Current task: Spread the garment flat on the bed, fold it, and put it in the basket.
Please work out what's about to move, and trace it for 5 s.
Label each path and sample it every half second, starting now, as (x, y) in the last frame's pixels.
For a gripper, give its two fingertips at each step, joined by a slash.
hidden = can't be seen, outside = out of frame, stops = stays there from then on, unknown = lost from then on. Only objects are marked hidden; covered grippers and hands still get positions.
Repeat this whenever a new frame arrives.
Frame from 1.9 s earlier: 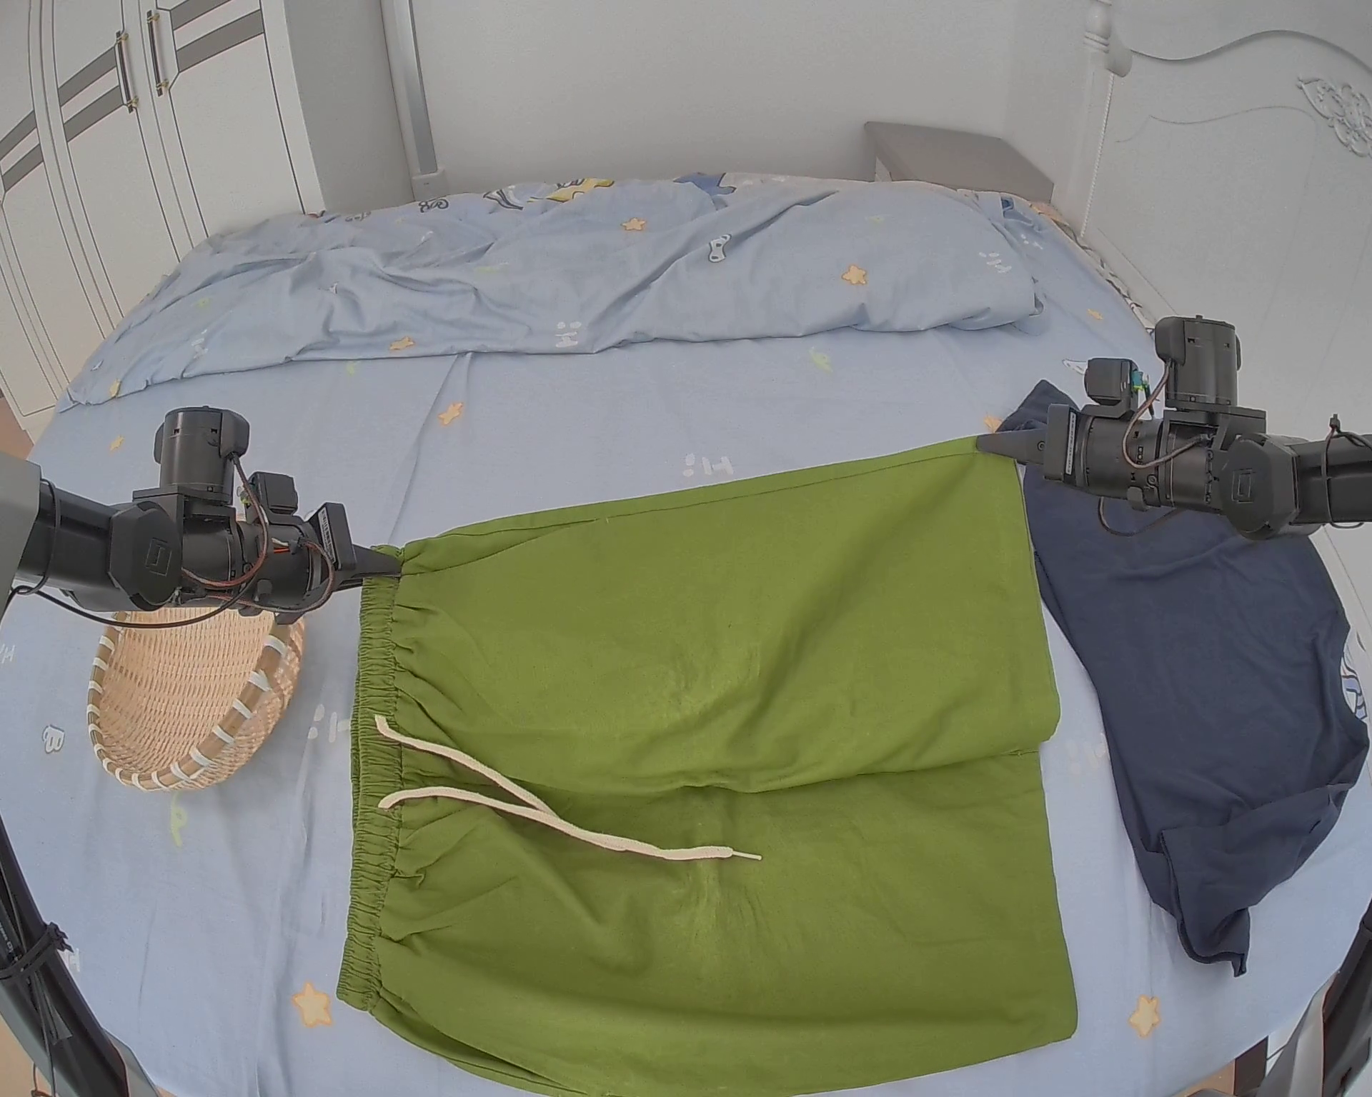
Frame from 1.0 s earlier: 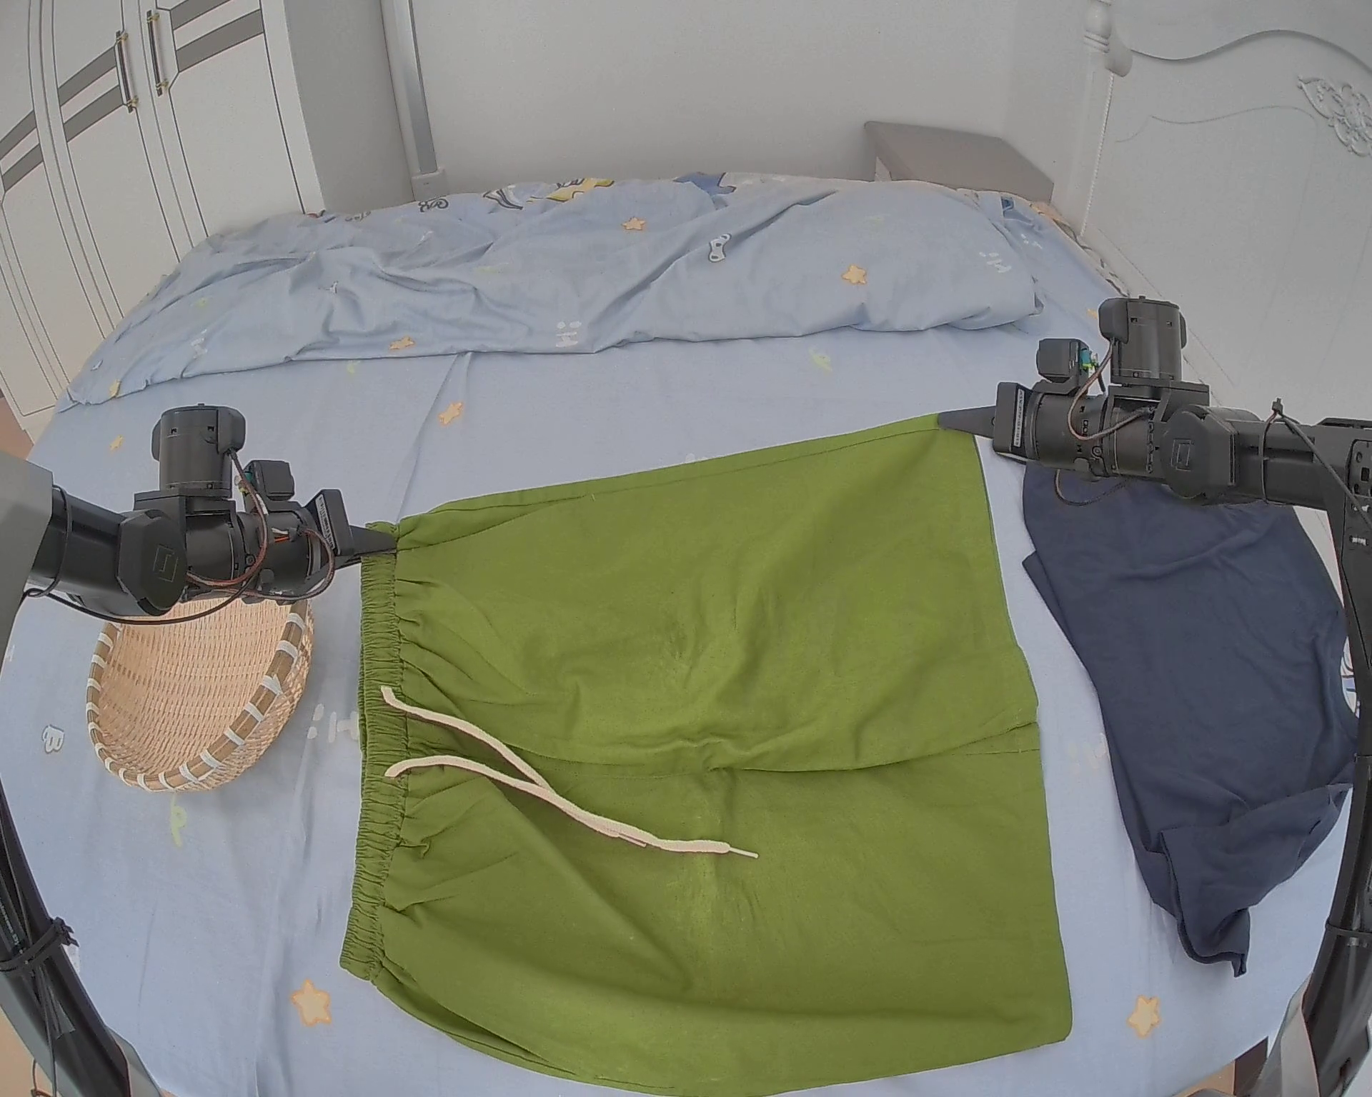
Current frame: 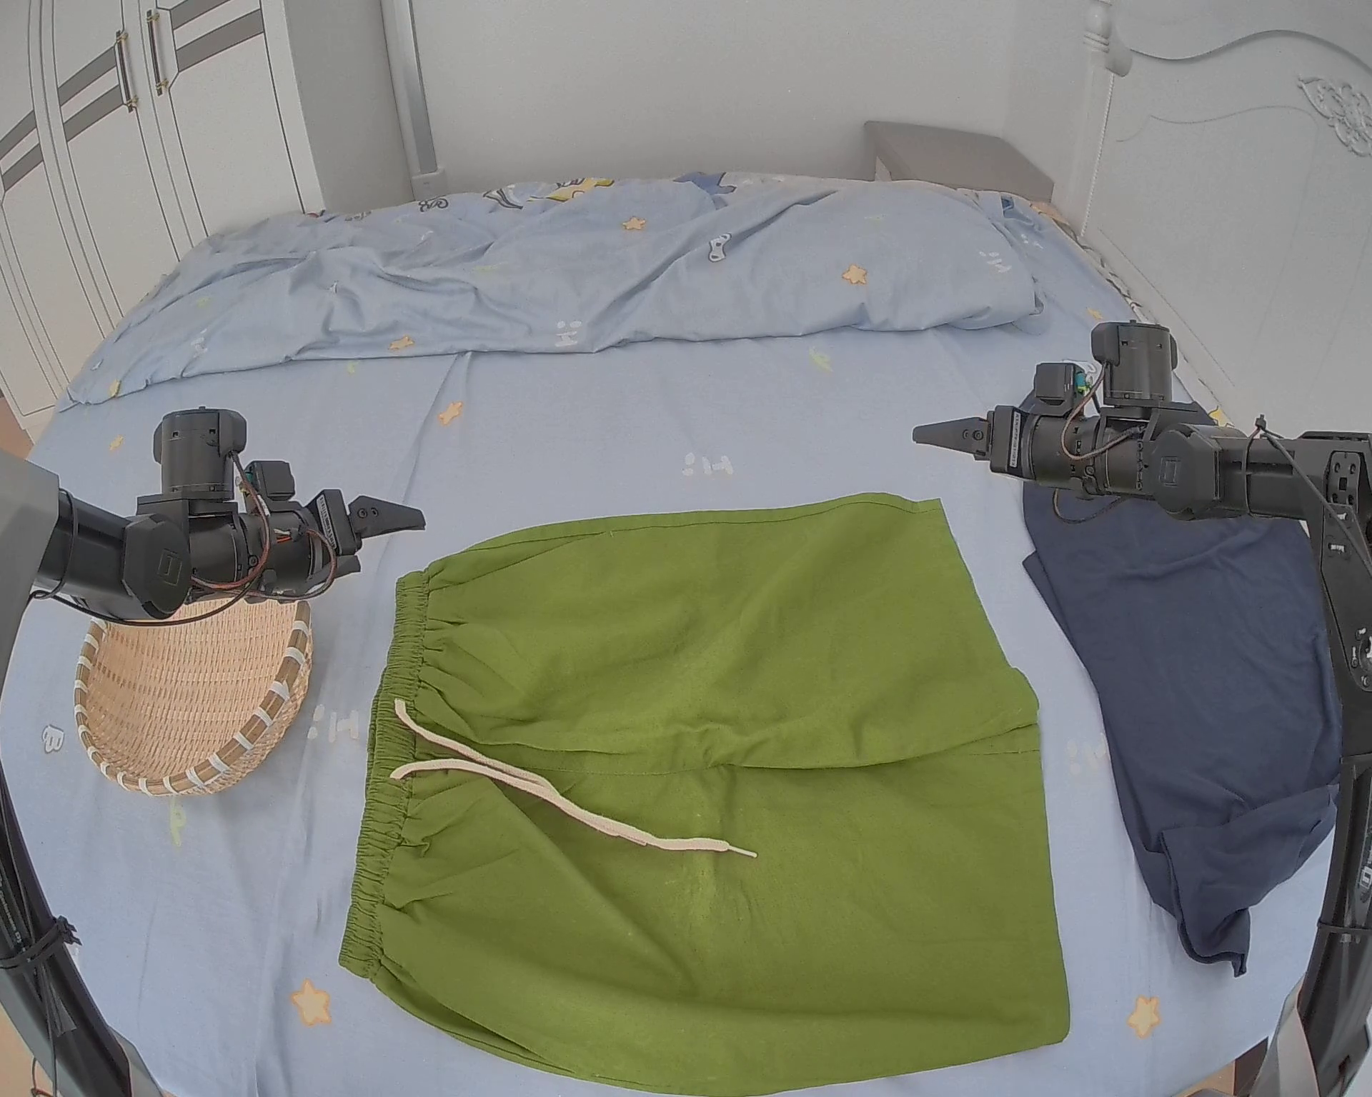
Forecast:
robot's left gripper: (352, 558)/(412, 515) (358, 553)/(420, 498) (342, 771)/(400, 712) (343, 981)/(402, 963) (341, 965)/(397, 946) (372, 953)/(401, 943) (364, 977)/(371, 975) (347, 996)/(354, 996) stops
robot's right gripper: (911, 440)/(969, 454) (938, 478)/(999, 495) (999, 669)/(1059, 680) (1037, 843)/(1092, 837) (1042, 845)/(1096, 837) (1045, 843)/(1098, 836) (1041, 902)/(1095, 888) (1020, 1060)/(1078, 1021) (994, 1068)/(1050, 1034) (977, 1070)/(1029, 1039) (992, 1061)/(1021, 1045)

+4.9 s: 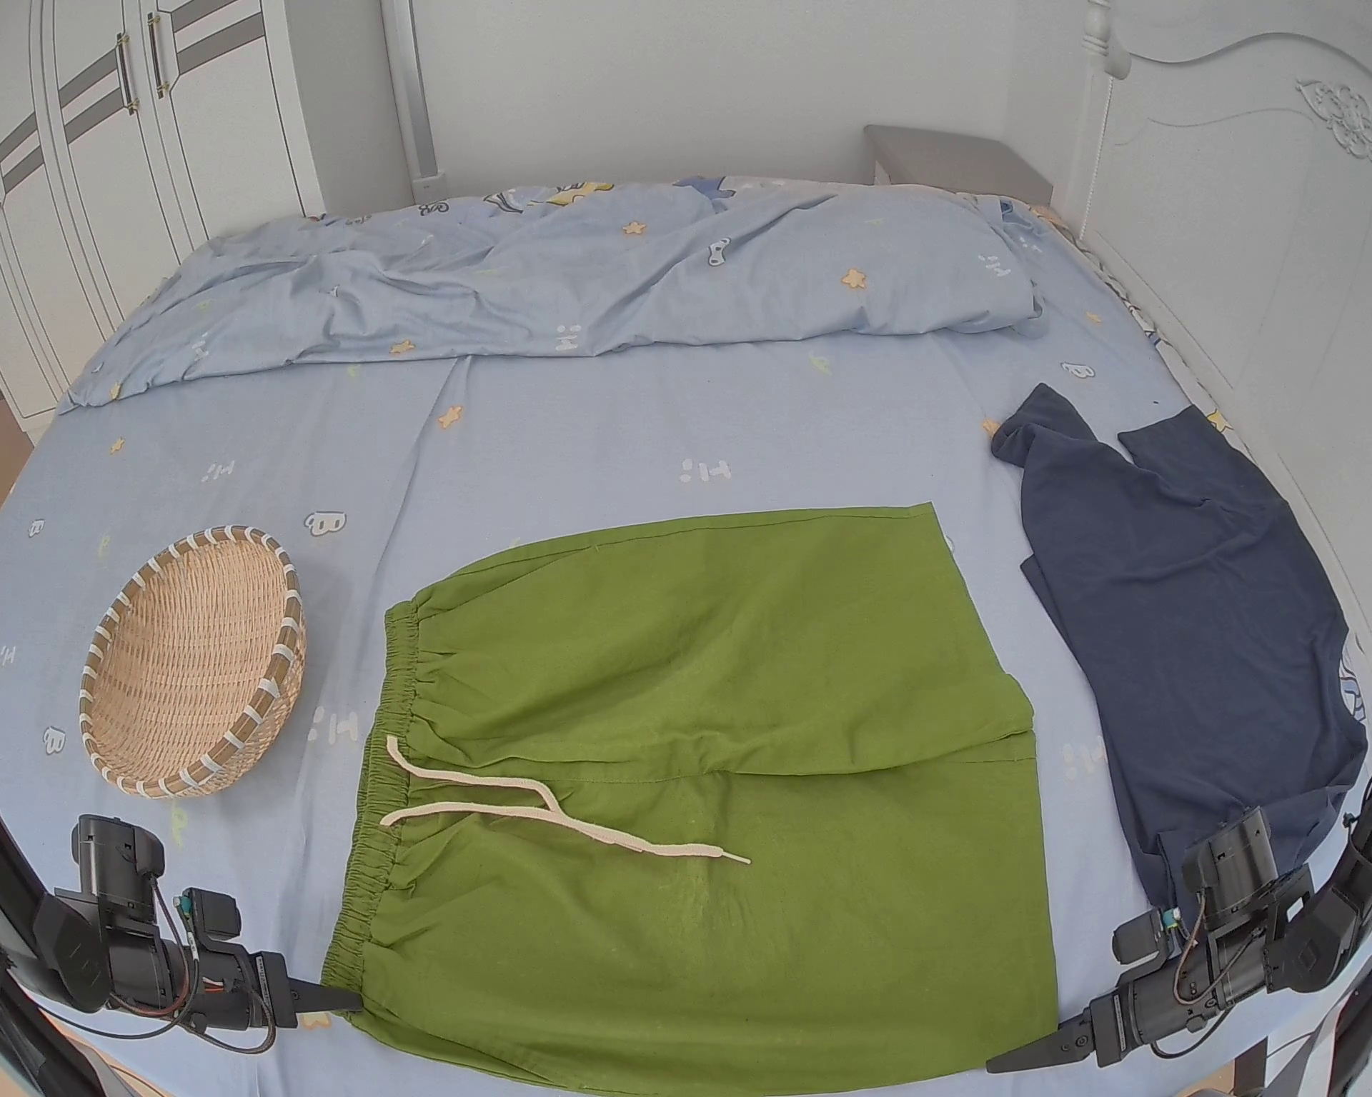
green shorts: (705, 806) (705, 806) (712, 829) (708, 827) (711, 755) (722, 698) (715, 673) stops
robot's left gripper: (345, 996)/(352, 995) (346, 996)/(353, 996) (347, 1042)/(353, 1041) (332, 1049)/(339, 1047) (290, 900)/(296, 893) (295, 742)/(300, 732) (312, 691)/(318, 681) (304, 655)/(310, 645) stops
robot's right gripper: (981, 1069)/(1025, 1043) (1018, 1043)/(1023, 1041) (1046, 1092)/(1051, 1089) (1056, 1060)/(1061, 1058) (1107, 837)/(1111, 836) (1090, 603)/(1095, 605) (1037, 519)/(1042, 523) (1006, 495)/(1012, 500) (1024, 518)/(1030, 522) (1047, 555)/(1052, 558) (995, 448)/(1001, 452)

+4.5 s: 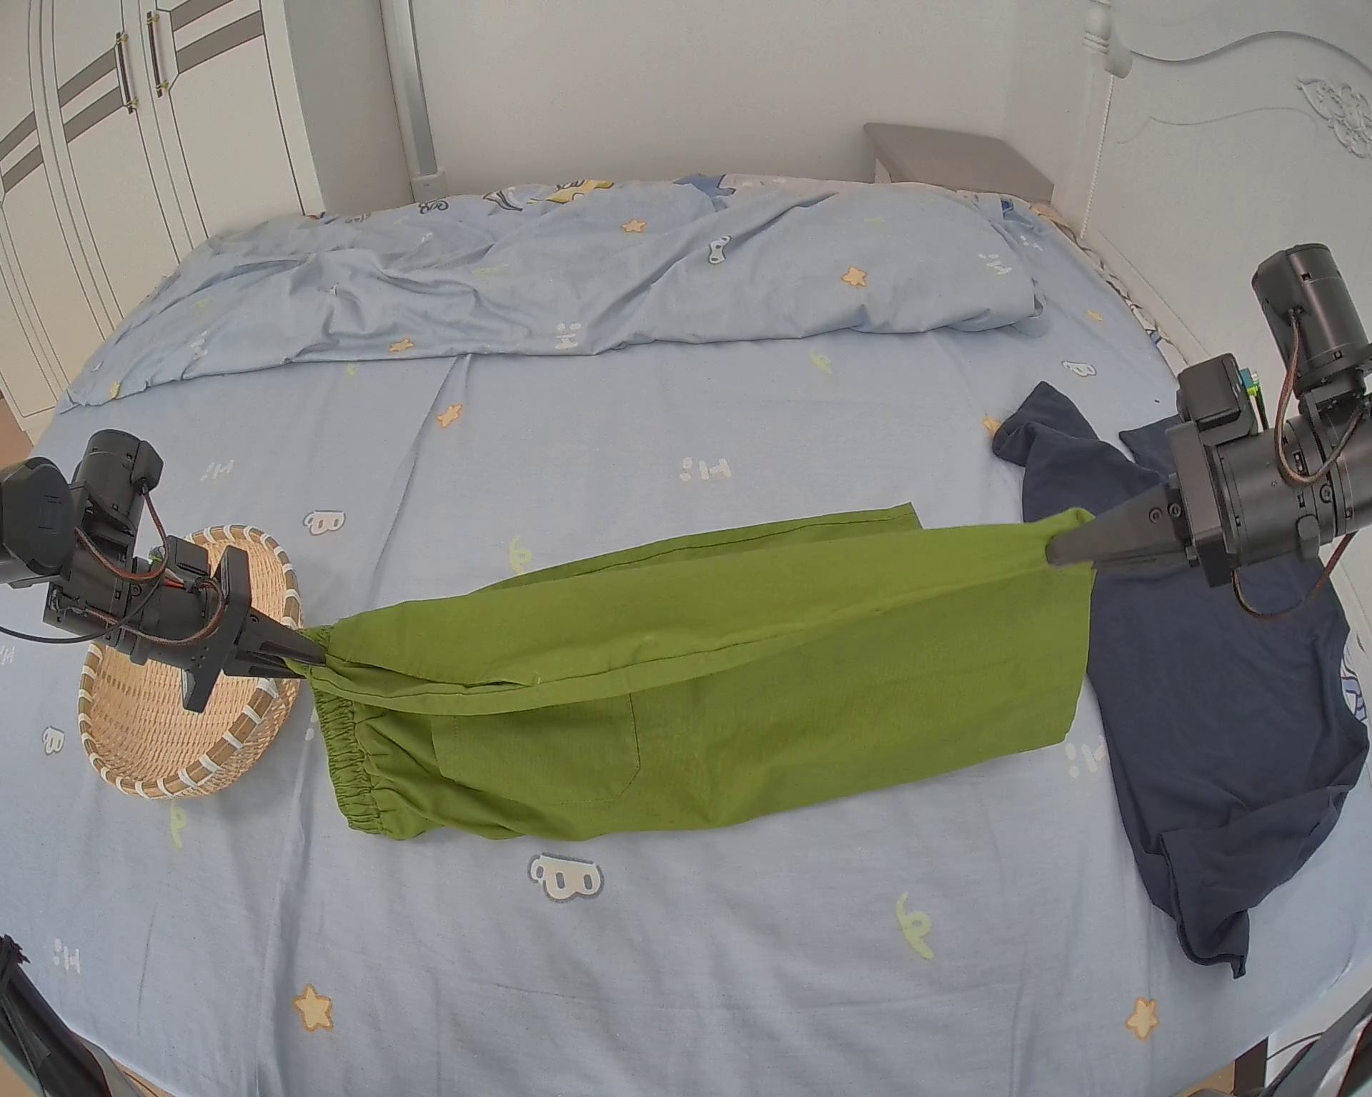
robot's left gripper: (308, 658)/(314, 649) (307, 652)/(313, 642) (315, 648)/(320, 639) (337, 638)/(343, 629) (345, 620)/(351, 612) (345, 620)/(361, 596) (337, 649)/(390, 570) (339, 739)/(396, 685) (364, 750)/(420, 709) (399, 729)/(443, 695) (404, 706)/(412, 699)
robot's right gripper: (1047, 555)/(1052, 558) (995, 448)/(1001, 452) (962, 475)/(968, 478) (957, 488)/(964, 491) (958, 499)/(964, 502) (952, 510)/(960, 513) (905, 514)/(967, 539) (918, 593)/(982, 617) (939, 586)/(1002, 616) (936, 582)/(999, 610) (948, 613)/(1009, 634)

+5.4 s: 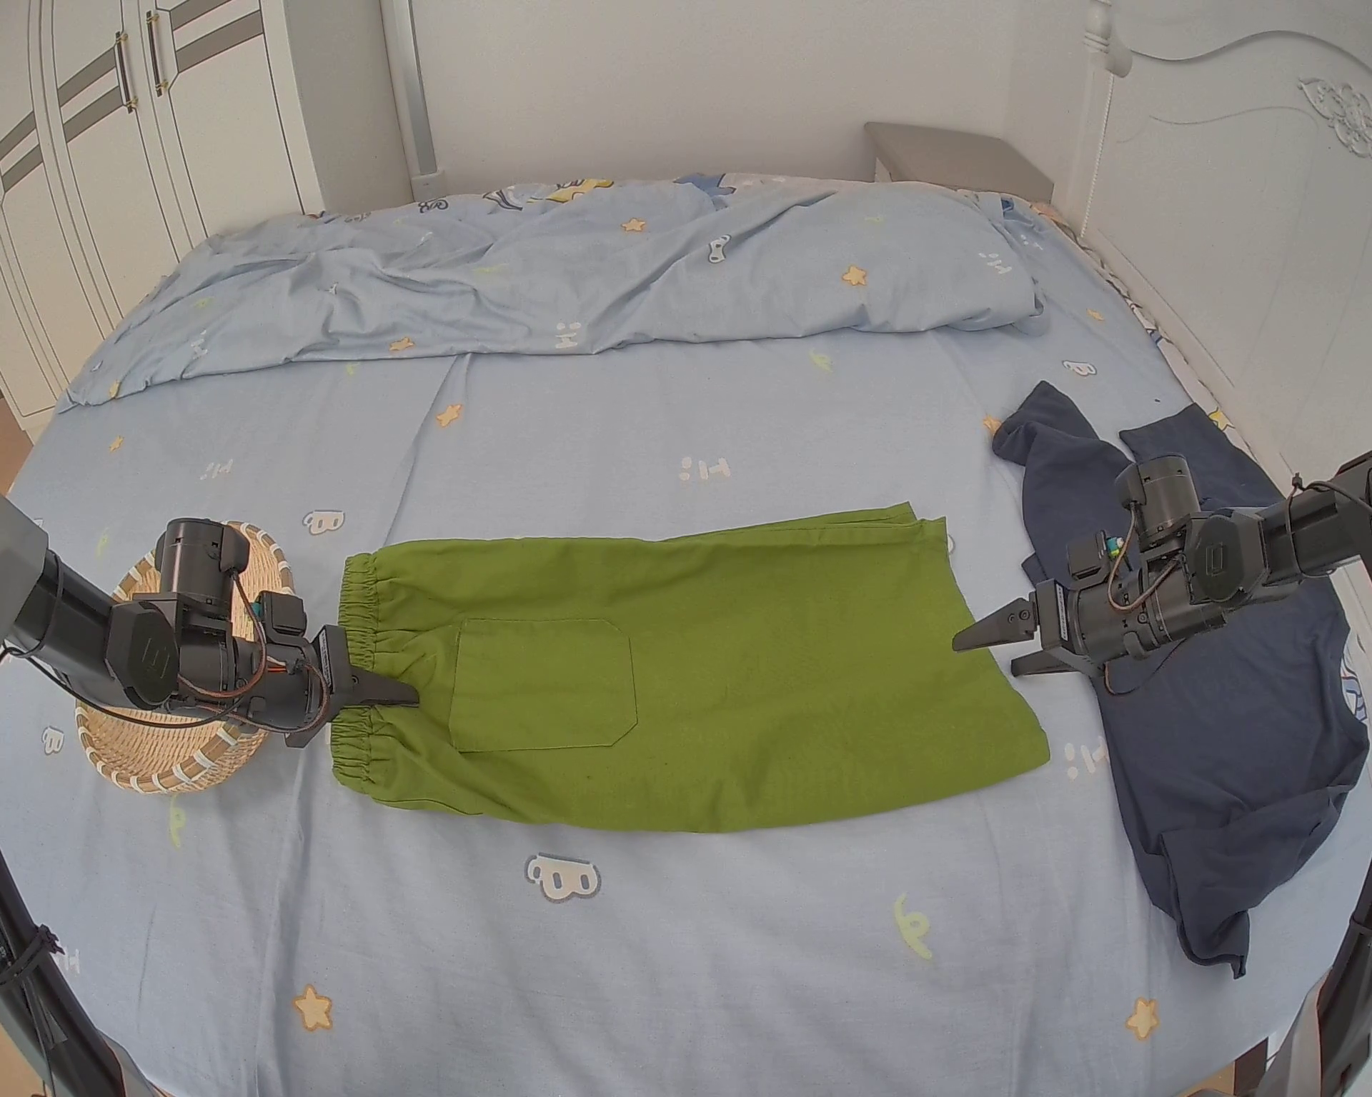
green shorts: (686, 673) (686, 674) (686, 675) (686, 676) (688, 683) (693, 768) (695, 851) (675, 909) (617, 903) (556, 897) (523, 892)
robot's left gripper: (398, 695)/(406, 688) (401, 694)/(409, 687) (401, 695)/(410, 688) (398, 696)/(406, 689) (397, 709)/(405, 702) (379, 772)/(388, 766) (353, 875)/(362, 870) (333, 928)/(342, 925) (297, 909)/(307, 906) (190, 812)/(199, 809) (199, 807)/(209, 804)
robot's right gripper: (952, 646)/(1007, 669) (929, 671)/(980, 694) (912, 685)/(959, 709) (944, 695)/(948, 697) (959, 692)/(963, 695) (1002, 725)/(1005, 728) (1012, 875)/(1015, 876) (1000, 940)/(1009, 939) (1001, 894)/(1039, 894) (1069, 738)/(1103, 761) (1083, 717)/(1114, 738)

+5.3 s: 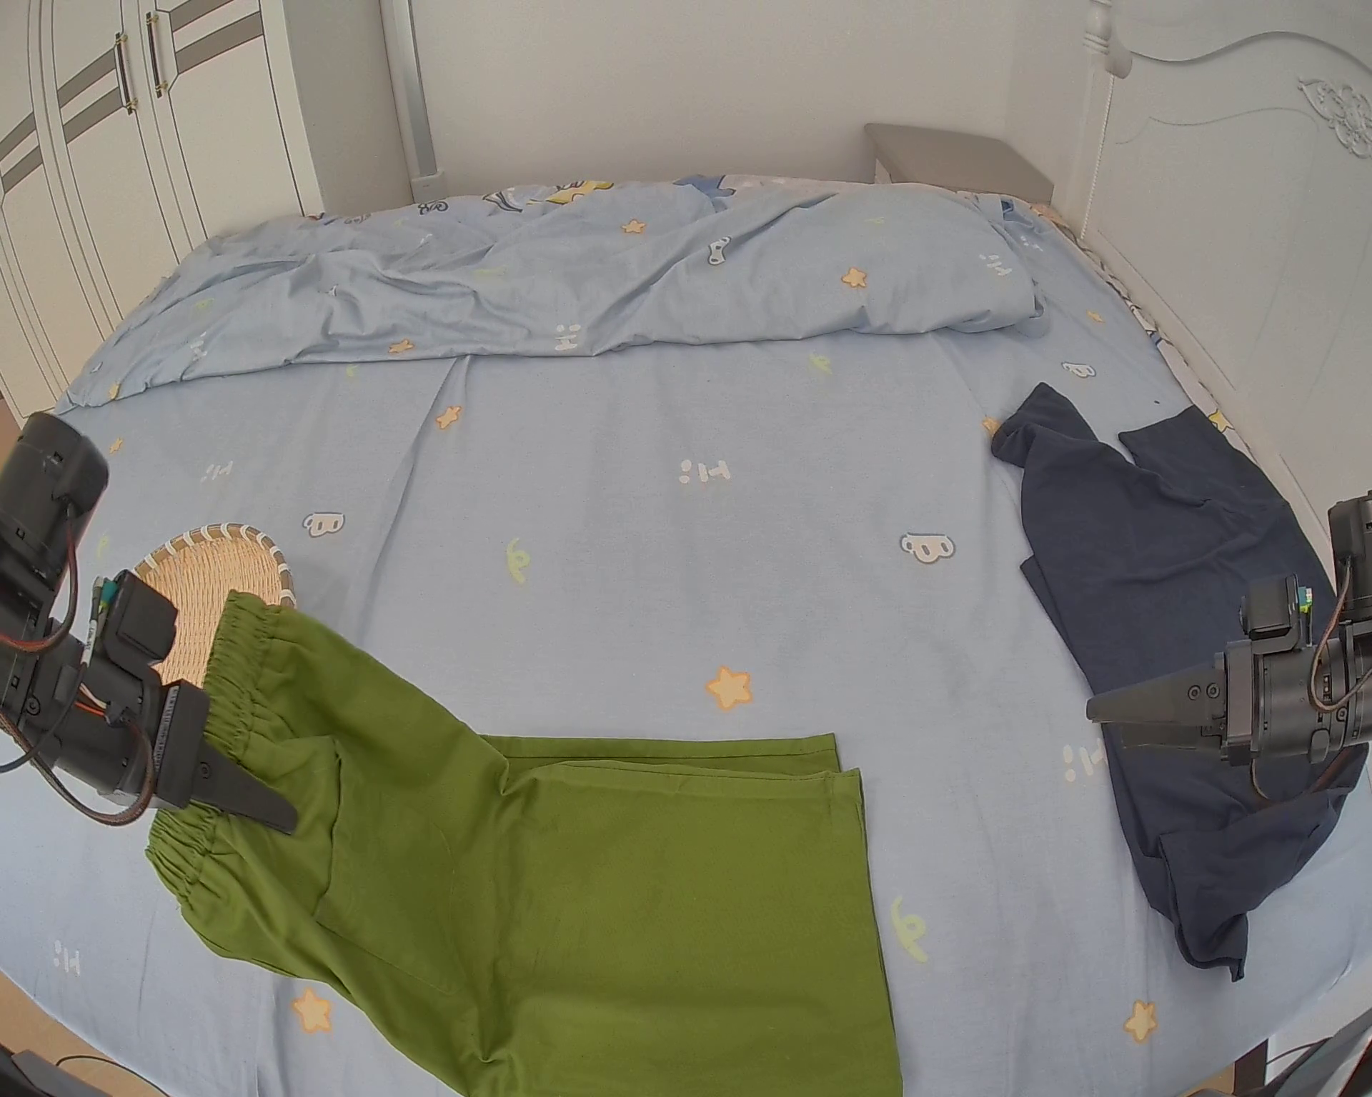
green shorts: (536, 889) (585, 893) (635, 897) (682, 904) (686, 914) (690, 921) (690, 921) (690, 921) (691, 921) (690, 918) (662, 901)
robot's left gripper: (273, 803)/(287, 804) (466, 835)/(488, 842) (632, 880)/(659, 888) (711, 900)/(738, 906) (708, 902)/(864, 926) (677, 829)/(840, 814) (487, 852)/(569, 819) (469, 892)/(534, 866) (550, 917)/(617, 893) (600, 920)/(613, 913) (568, 908)/(576, 904)
robot's right gripper: (1084, 714)/(1117, 735) (1079, 718)/(1119, 734) (1060, 744)/(1108, 751) (1058, 744)/(1107, 751) (1057, 743)/(1106, 752) (1058, 743)/(1106, 751) (1074, 733)/(1116, 738) (1099, 718)/(1133, 720) stops

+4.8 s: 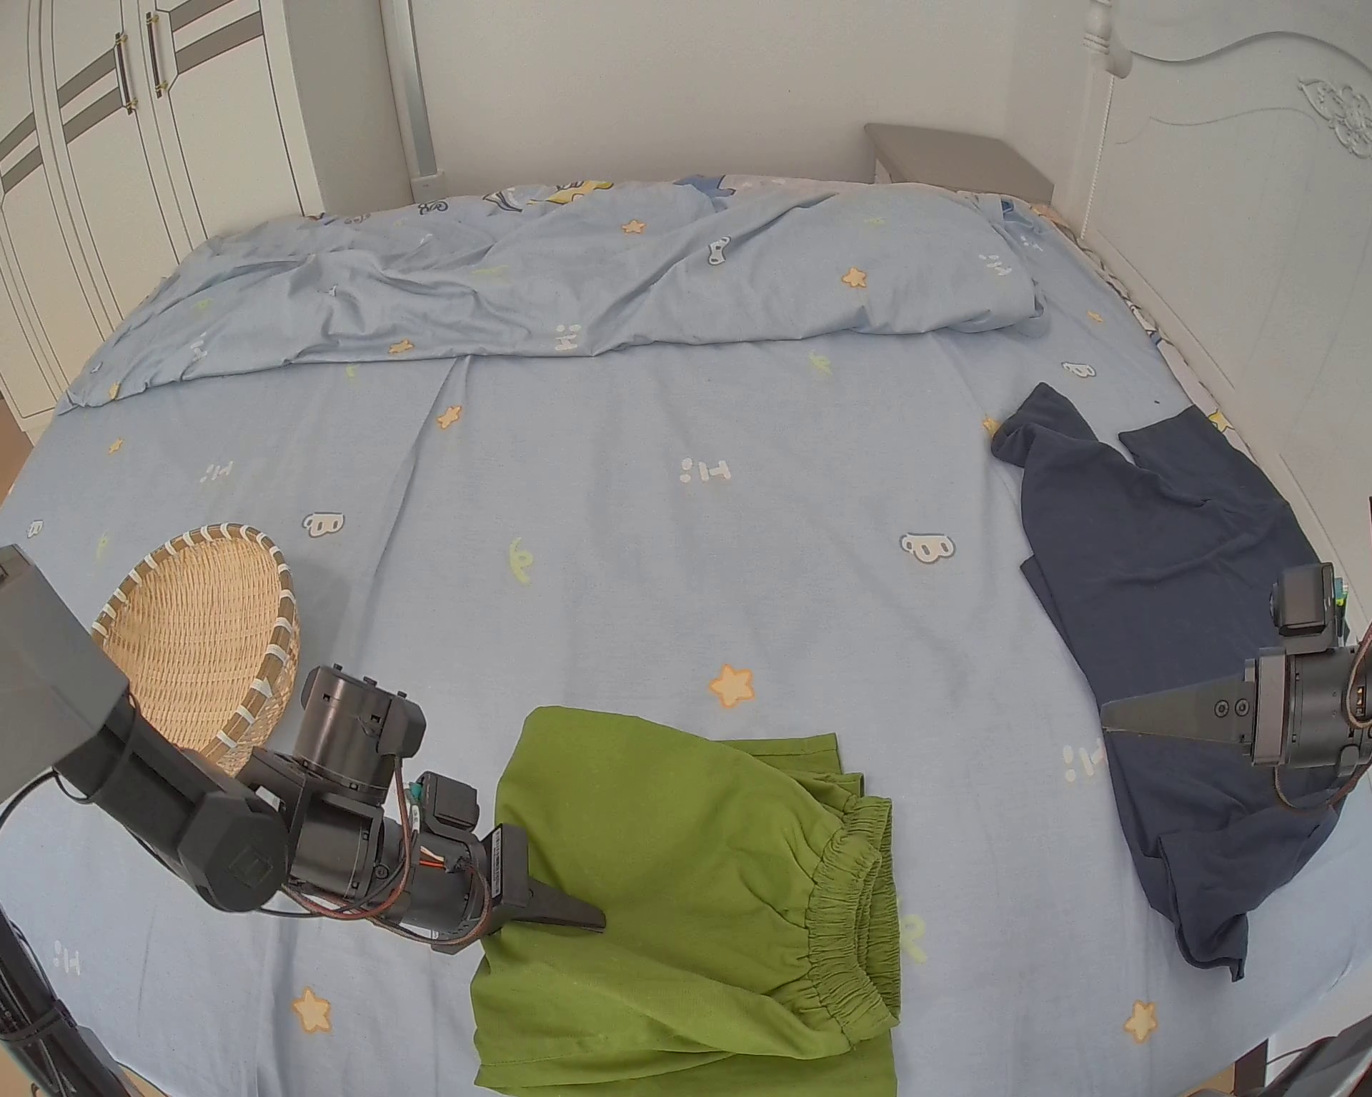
green shorts: (686, 913) (614, 879) (608, 881) (620, 884) (624, 854) (530, 730) (450, 671) (400, 666) (363, 664) (357, 669) (351, 675)
robot's left gripper: (588, 915)/(595, 911) (516, 865)/(525, 861) (533, 862)/(542, 859) (547, 880)/(556, 878) (584, 842)/(594, 842) (500, 727)/(509, 729) (324, 508)/(331, 506) (271, 506)/(278, 503) (285, 662)/(291, 656) (286, 677)/(296, 668) (203, 718)/(280, 660)
robot's right gripper: (1099, 720)/(1133, 723) (1098, 721)/(1132, 724) (1098, 720)/(1132, 723) (1098, 721)/(1132, 724) (1098, 723)/(1132, 724) (1096, 725)/(1131, 726) (1094, 727)/(1129, 728) (1092, 727)/(1127, 729) (1090, 735)/(1124, 734) stops

